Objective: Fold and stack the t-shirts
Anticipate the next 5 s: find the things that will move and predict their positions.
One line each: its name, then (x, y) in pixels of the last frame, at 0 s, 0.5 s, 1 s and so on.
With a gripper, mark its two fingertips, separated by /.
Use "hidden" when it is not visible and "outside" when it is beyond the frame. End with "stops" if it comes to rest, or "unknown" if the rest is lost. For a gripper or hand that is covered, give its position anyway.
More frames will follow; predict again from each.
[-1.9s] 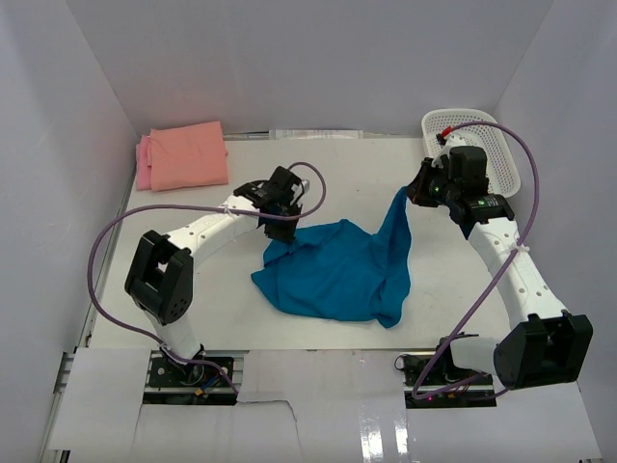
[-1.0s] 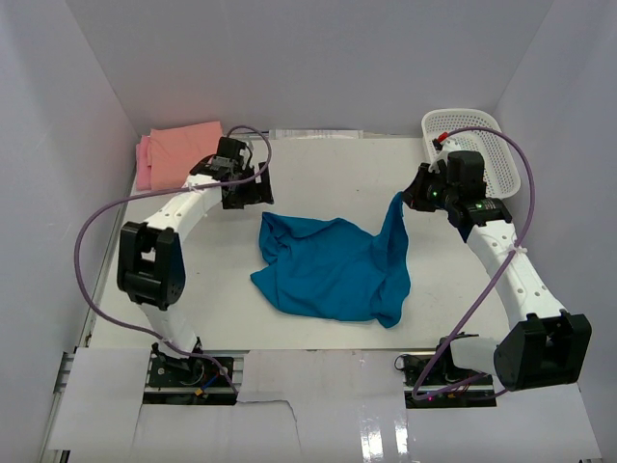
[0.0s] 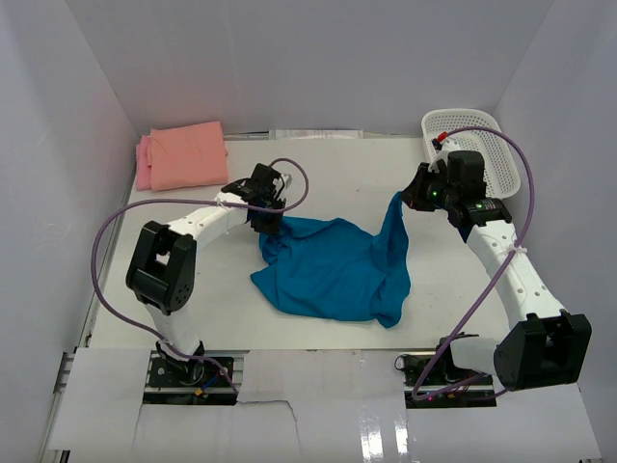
teal t-shirt: (337, 267) (337, 267) (337, 267) (337, 267) (329, 251) (320, 213) (319, 206) (341, 257) (324, 279) (312, 211) (327, 138)
robot's left gripper: (274, 234)/(280, 235) (278, 231)/(286, 233) (277, 234)/(285, 236) (275, 234)/(275, 234) (264, 175)/(264, 175) (222, 161)/(222, 161) (192, 149)/(192, 149) (131, 160)/(131, 160) (177, 146)/(177, 146) (233, 122)/(233, 122) (213, 121)/(213, 121)
robot's right gripper: (401, 195)/(401, 195) (402, 195)/(402, 195) (401, 195)/(401, 195) (402, 194)/(402, 194) (392, 172)/(392, 172) (409, 137)/(409, 137) (435, 157)/(435, 157) (540, 242)/(540, 242) (443, 132)/(443, 132) (400, 91)/(400, 91) (425, 109)/(425, 109)

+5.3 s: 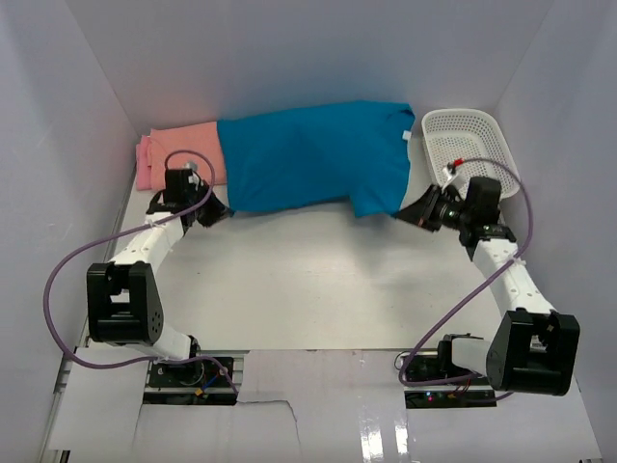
teal t-shirt: (316, 157) (327, 221) (327, 224) (326, 224) (326, 216) (326, 212) (326, 209) stops
robot's left gripper: (232, 211)/(232, 211) (227, 238)/(227, 238) (226, 259)/(226, 259) (218, 263)/(218, 263) (218, 240)/(218, 240) (216, 226)/(216, 226) (216, 224)/(216, 224) (218, 217)/(218, 217) (219, 219)/(219, 219) (220, 222)/(220, 222) (196, 226)/(222, 211)
robot's right gripper: (395, 213)/(395, 213) (399, 273)/(399, 273) (408, 283)/(408, 283) (408, 270)/(408, 270) (410, 235)/(410, 235) (410, 217)/(410, 217) (400, 196)/(400, 196) (395, 189)/(395, 189) (391, 190)/(391, 190) (387, 177)/(393, 179) (389, 209)/(412, 215)

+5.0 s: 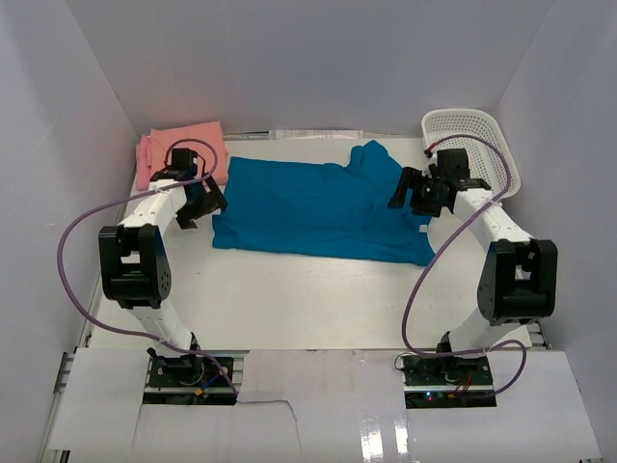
robot's left gripper: (197, 225)/(223, 211) (199, 239)/(225, 226) (210, 240)/(236, 229) (213, 241)/(239, 230) (221, 238)/(229, 234) (221, 251)/(234, 244) (222, 248)/(222, 248) (194, 256)/(222, 247) (187, 264)/(216, 255) (187, 245)/(216, 233) (217, 182)/(242, 169)
robot's right gripper: (389, 206)/(411, 212) (403, 252)/(422, 256) (415, 258)/(415, 258) (420, 257)/(420, 257) (422, 256)/(422, 256) (422, 256)/(422, 256) (423, 256)/(423, 256) (426, 257)/(426, 257) (427, 266)/(429, 266) (419, 234)/(434, 237) (378, 161)/(394, 163)

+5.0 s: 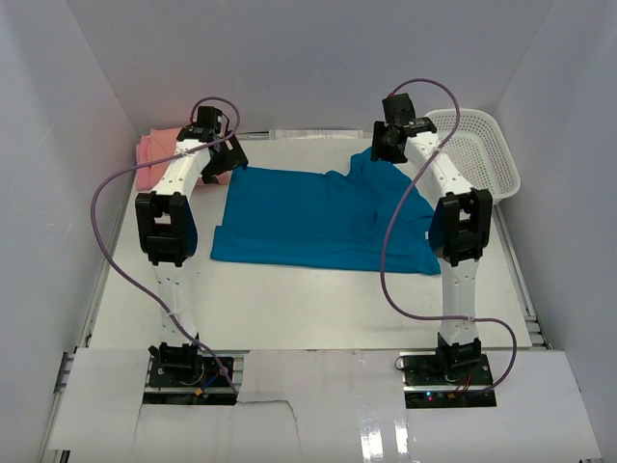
robot's left gripper: (218, 181)/(243, 168) (231, 171)/(254, 159) (235, 184)/(257, 172) (234, 188)/(257, 177) (223, 207)/(247, 197) (221, 211)/(247, 202) stops
robot's right gripper: (377, 160)/(392, 161) (377, 141)/(397, 146) (367, 165)/(383, 170) (374, 172)/(392, 175) (382, 190)/(401, 192) (384, 182)/(405, 184) (378, 157)/(398, 159) (374, 156)/(391, 156) (379, 158)/(392, 159) stops

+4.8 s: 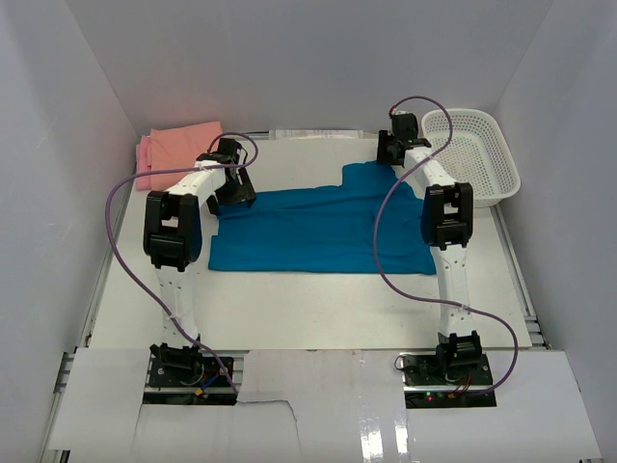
robot's left gripper: (222, 214)/(248, 206) (222, 215)/(248, 206) (223, 214)/(248, 206) (222, 214)/(248, 206) (222, 214)/(248, 206) (222, 214)/(248, 205) (223, 205)/(249, 195) (221, 194)/(246, 184) (214, 189)/(236, 177) (217, 193)/(238, 182) (222, 191)/(234, 185)
robot's right gripper: (381, 160)/(393, 161) (383, 159)/(390, 160) (385, 159)/(385, 159) (378, 159)/(390, 160) (380, 160)/(388, 160) (383, 160)/(383, 160) (384, 156)/(384, 156) (391, 145)/(391, 145) (389, 157)/(389, 157) stops

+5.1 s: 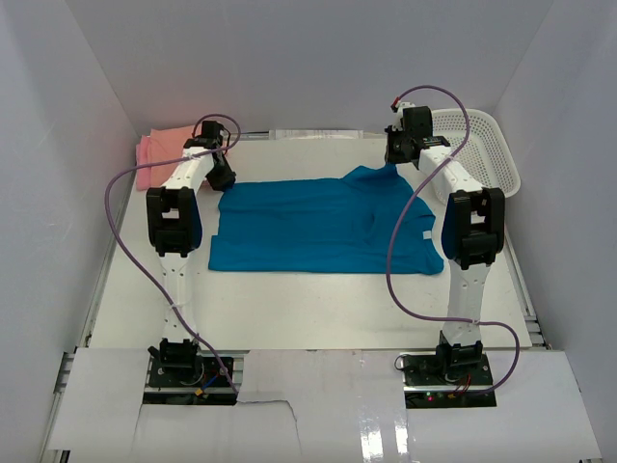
teal t-shirt: (327, 224) (327, 224) (326, 223) (325, 222) (324, 221) (324, 221) (324, 225) (323, 227) (323, 228) (323, 232) (324, 237)
robot's left gripper: (225, 190)/(232, 187) (229, 189)/(230, 189) (232, 187)/(232, 187) (228, 179)/(228, 179) (220, 184)/(220, 184) (228, 173)/(228, 173) (223, 192)/(223, 192) (219, 182)/(219, 182) (218, 181)/(218, 181) (217, 196)/(217, 196) (223, 207)/(223, 207)
robot's right gripper: (387, 157)/(387, 157) (386, 157)/(386, 157) (390, 156)/(390, 156) (398, 167)/(398, 167) (405, 166)/(405, 166) (402, 149)/(402, 149) (404, 170)/(404, 170) (407, 174)/(407, 174) (411, 175)/(411, 175) (414, 187)/(414, 187) (418, 230)/(418, 230)

